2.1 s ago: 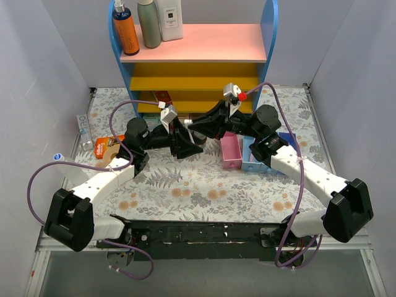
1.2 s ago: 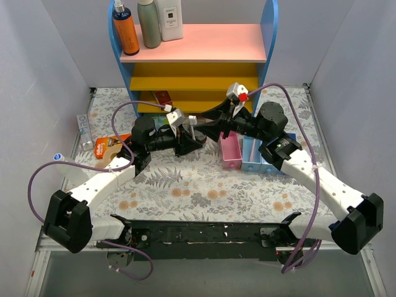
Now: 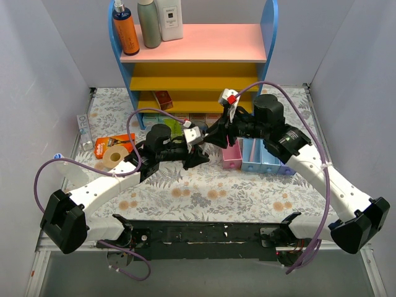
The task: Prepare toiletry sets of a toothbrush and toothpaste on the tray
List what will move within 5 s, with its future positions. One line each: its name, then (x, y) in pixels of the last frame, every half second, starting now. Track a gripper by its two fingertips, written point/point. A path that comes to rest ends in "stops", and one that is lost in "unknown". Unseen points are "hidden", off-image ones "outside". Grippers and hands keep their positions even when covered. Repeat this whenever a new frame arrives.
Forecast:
white toothbrush: (202, 143) (203, 143) (213, 139) (214, 139) (198, 136) (188, 133) (185, 132) (183, 132) (181, 134) stops
robot's left gripper: (209, 157)/(210, 160) (209, 157)/(210, 160) (203, 140)/(213, 160) (154, 114)/(175, 120) (138, 111)/(162, 113) (139, 111)/(163, 113) (139, 111)/(164, 114) stops
robot's right gripper: (203, 138)/(206, 131) (202, 138)/(203, 136) (215, 130)/(216, 127) (214, 133)/(216, 130) (196, 127)/(198, 124) (189, 127)/(191, 124) (186, 126)/(188, 123) (184, 125)/(186, 123) (182, 128)/(183, 125) stops

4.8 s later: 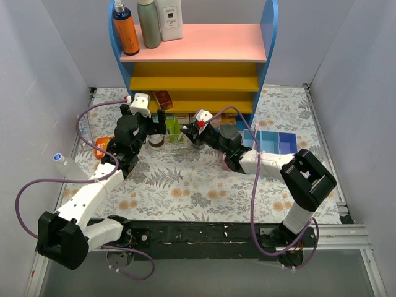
white toothbrush: (180, 134) (179, 135) (179, 136) (178, 137) (179, 139) (180, 140) (182, 142) stops
robot's right gripper: (181, 128)/(183, 126) (180, 129)/(181, 126) (179, 130)/(181, 128) (179, 131)/(180, 129) (178, 132)/(180, 130) (178, 134)/(181, 129) (177, 137)/(183, 128) (176, 133)/(185, 122) (206, 115)/(217, 106) (249, 116)/(260, 112) (253, 119)/(262, 117)

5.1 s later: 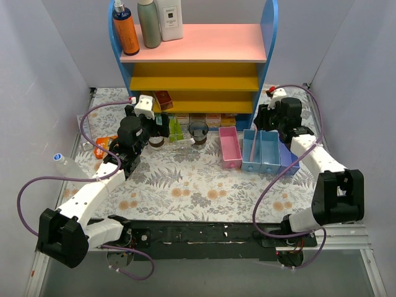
pink toothbrush: (254, 144) (254, 144) (254, 144) (253, 144) (253, 144) (254, 144) (254, 142) (257, 137) (258, 133) (250, 136) (244, 142)
robot's left gripper: (146, 114)/(169, 118) (146, 114)/(169, 118) (146, 114)/(170, 118) (146, 114)/(170, 118) (146, 114)/(170, 118) (146, 114)/(170, 118) (146, 114)/(170, 118) (146, 114)/(170, 118) (154, 115)/(177, 121) (182, 111)/(201, 118) (214, 128)/(228, 136)
robot's right gripper: (254, 121)/(262, 119) (256, 122)/(263, 122) (254, 123)/(260, 123) (252, 125)/(258, 125) (252, 127)/(256, 127) (252, 126)/(255, 126) (253, 121)/(256, 121) (256, 117)/(259, 116) (253, 114)/(255, 112) (241, 122)/(244, 119) (232, 132)/(233, 129)

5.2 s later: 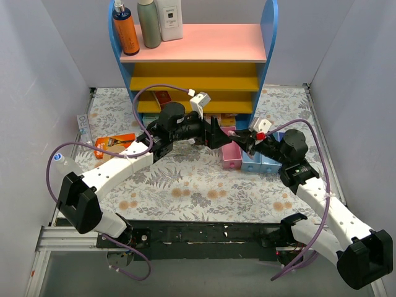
pink toothbrush: (242, 145) (239, 147) (241, 148) (241, 148) (241, 149) (239, 150) (238, 150) (237, 149) (236, 140) (216, 123) (175, 116)
robot's left gripper: (219, 132)/(232, 139) (222, 126)/(234, 132) (226, 130)/(235, 135) (226, 134)/(235, 138) (228, 137)/(233, 139) (228, 138)/(233, 140) (229, 139)/(232, 140) (227, 138)/(230, 139) (223, 133)/(226, 133) (201, 116)/(205, 117) (163, 113)/(167, 114)
robot's right gripper: (229, 135)/(231, 132) (226, 137)/(228, 134) (227, 138)/(228, 135) (226, 140)/(228, 137) (226, 141)/(228, 138) (227, 141)/(228, 138) (227, 141)/(228, 138) (226, 141)/(229, 136) (228, 140)/(235, 129) (249, 127)/(262, 120) (260, 124)/(275, 118)

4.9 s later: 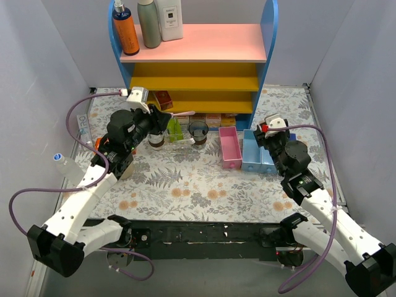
pink toothbrush: (179, 114) (166, 122) (161, 136) (163, 136) (163, 137) (164, 138) (166, 138) (167, 138) stops
robot's left gripper: (166, 113)/(171, 114) (152, 121)/(157, 122) (148, 137)/(153, 137) (151, 135)/(155, 135) (151, 134)/(155, 134) (152, 135)/(157, 136) (155, 135)/(159, 136) (156, 137)/(161, 137) stops

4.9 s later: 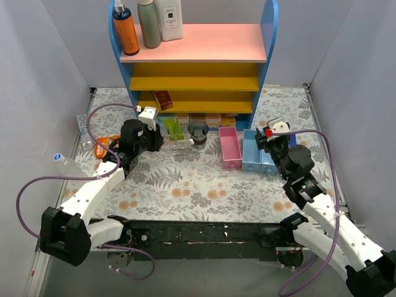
robot's left gripper: (158, 137)/(162, 138) (157, 136)/(161, 137) (156, 136)/(161, 137) (157, 136)/(161, 137) (157, 136)/(161, 137) (156, 137)/(162, 138) (154, 137)/(163, 139) (150, 136)/(166, 139) (143, 129)/(165, 132) (128, 124)/(151, 122) (116, 119)/(140, 116)

